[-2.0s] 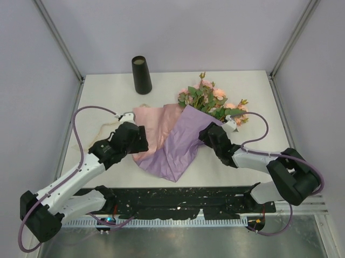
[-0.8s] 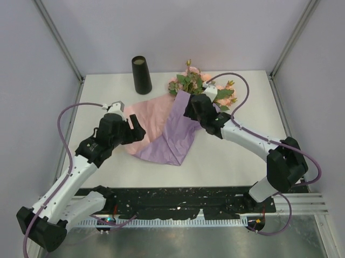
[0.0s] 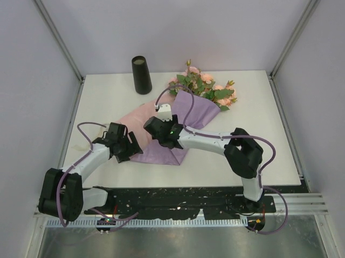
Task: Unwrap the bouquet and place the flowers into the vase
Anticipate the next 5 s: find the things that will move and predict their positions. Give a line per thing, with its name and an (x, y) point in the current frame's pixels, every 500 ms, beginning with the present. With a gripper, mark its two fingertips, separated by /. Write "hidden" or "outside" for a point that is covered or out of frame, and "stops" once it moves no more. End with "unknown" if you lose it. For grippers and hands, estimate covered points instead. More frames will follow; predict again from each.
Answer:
pink and purple wrapping paper: (167, 129) (167, 129) (166, 130) (170, 132) (176, 133) (182, 135) (187, 137) stops
robot's left gripper: (130, 158)/(142, 152) (129, 159)/(141, 152) (129, 159)/(141, 151) (128, 158)/(140, 150) (126, 158)/(138, 150) (129, 153)/(141, 146) (133, 152)/(147, 148) (129, 148)/(144, 149) (127, 149)/(143, 150) (126, 149)/(142, 150) (140, 152)/(154, 153)
robot's right gripper: (158, 131)/(173, 129) (170, 131)/(172, 131) (202, 133)/(203, 133) (219, 145)/(219, 145) (224, 145)/(234, 152) (206, 128)/(221, 131) (190, 132)/(205, 129) (188, 139)/(200, 135) (187, 144)/(198, 139) (185, 165)/(194, 157) (191, 173)/(197, 165)

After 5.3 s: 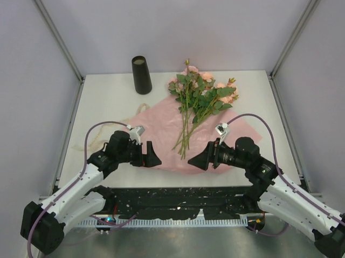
pink and purple wrapping paper: (187, 138) (187, 143) (187, 147) stops
peach rose stem: (196, 105) (196, 105) (196, 105) (196, 105) (196, 105) (196, 105) (196, 103) (194, 99) (187, 97) (192, 99) (196, 99)
robot's left gripper: (148, 160)/(161, 162) (144, 172)/(158, 171) (137, 162)/(152, 160) (165, 129)/(176, 131) (174, 135)/(182, 137) (180, 135)/(185, 136) (183, 135)/(183, 135) (181, 133)/(182, 133) (176, 138)/(176, 139) (184, 148)/(184, 148) (175, 146)/(186, 152)
robot's right gripper: (189, 161)/(196, 156) (187, 152)/(196, 156) (201, 158)/(208, 164) (207, 150)/(215, 153) (208, 150)/(215, 152) (209, 150)/(216, 152) (210, 150)/(217, 153) (209, 148)/(216, 151) (199, 130)/(207, 134) (187, 126)/(191, 127) (188, 127)/(188, 127)

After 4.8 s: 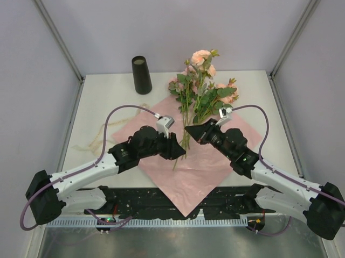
peach rose stem: (196, 101) (188, 102) (175, 108) (175, 109) (149, 63) (128, 27) (125, 11) (133, 26) (141, 37) (144, 35) (144, 35)
robot's left gripper: (181, 149)/(186, 151) (168, 130)/(181, 137) (173, 121)/(185, 125) (182, 123)/(183, 123) (158, 81)/(158, 81) (132, 34)/(133, 34) (125, 6)/(125, 6) (138, 32)/(139, 32) (129, 57)/(146, 58) (129, 98)/(144, 101) (135, 136)/(147, 142)
robot's right gripper: (187, 127)/(187, 127) (184, 135)/(185, 134) (179, 150)/(179, 150) (178, 154)/(180, 151) (187, 151)/(198, 142) (185, 148)/(198, 141) (185, 144)/(199, 138) (185, 140)/(200, 134) (193, 135)/(209, 136) (194, 128)/(210, 133) (196, 124)/(205, 128)

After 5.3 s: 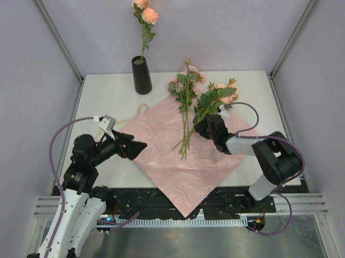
peach rose stem: (208, 111) (207, 109) (206, 107) (198, 103) (187, 100) (165, 98) (149, 88) (134, 78) (116, 27) (116, 9) (127, 39)
robot's left gripper: (134, 136)/(146, 143) (134, 136)/(146, 143) (134, 136)/(146, 143) (133, 136)/(146, 142) (138, 131)/(149, 135) (153, 123)/(160, 127) (162, 123)/(162, 123) (146, 92)/(146, 92) (123, 33)/(124, 33) (121, 10)/(122, 10) (126, 39)/(141, 39)
robot's right gripper: (195, 126)/(200, 129) (194, 122)/(196, 123) (194, 119)/(196, 120) (197, 117)/(198, 117) (194, 115)/(195, 115) (164, 143)/(164, 143) (159, 148)/(160, 147) (171, 144)/(183, 136) (182, 141)/(196, 135) (179, 142)/(195, 136) (182, 142)/(198, 136)

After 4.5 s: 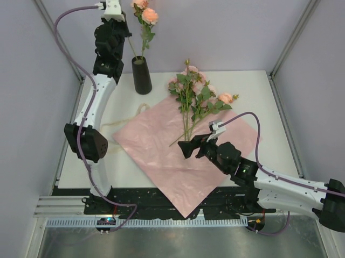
peach rose stem: (116, 8) (128, 42) (123, 42) (119, 42) stops
peach rose stem: (208, 114) (208, 114) (208, 114) (208, 114) (208, 114) (208, 114) (208, 113) (208, 110) (213, 96) (198, 91) (165, 110)
robot's left gripper: (122, 13)/(123, 13) (126, 42)/(142, 42) (117, 71)/(134, 70) (135, 128)/(147, 132) (133, 131)/(145, 136) (133, 131)/(145, 136) (133, 131)/(145, 136) (134, 131)/(145, 136) (134, 131)/(146, 137) (142, 133)/(151, 138) (154, 129)/(159, 137)
robot's right gripper: (179, 142)/(195, 136) (182, 141)/(198, 136) (189, 140)/(205, 139) (191, 140)/(208, 141) (200, 125)/(209, 129) (201, 122)/(205, 126) (198, 118)/(200, 122) (199, 118)/(200, 119) (206, 104)/(206, 105) (189, 114)/(190, 113) (160, 142)/(160, 141)

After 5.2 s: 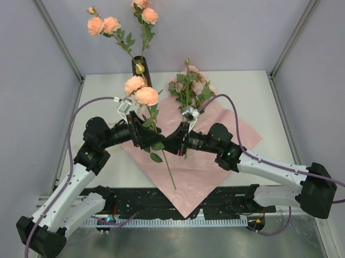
peach rose stem: (151, 118) (148, 108) (122, 47) (122, 23) (131, 35) (136, 50) (138, 54) stops
robot's left gripper: (161, 130)/(165, 136) (162, 123)/(163, 123) (131, 59)/(132, 59) (124, 21)/(125, 21) (130, 27)/(132, 27) (126, 53)/(143, 54) (113, 77)/(133, 77) (126, 124)/(142, 130) (124, 127)/(140, 133) stops
robot's right gripper: (156, 144)/(157, 143) (158, 147)/(165, 137) (182, 137)/(196, 131) (185, 136)/(200, 131) (183, 137)/(199, 133) (184, 136)/(200, 133) (192, 128)/(209, 129) (198, 128)/(207, 129) (191, 128)/(197, 130) (189, 126)/(194, 128) (193, 126)/(194, 127)

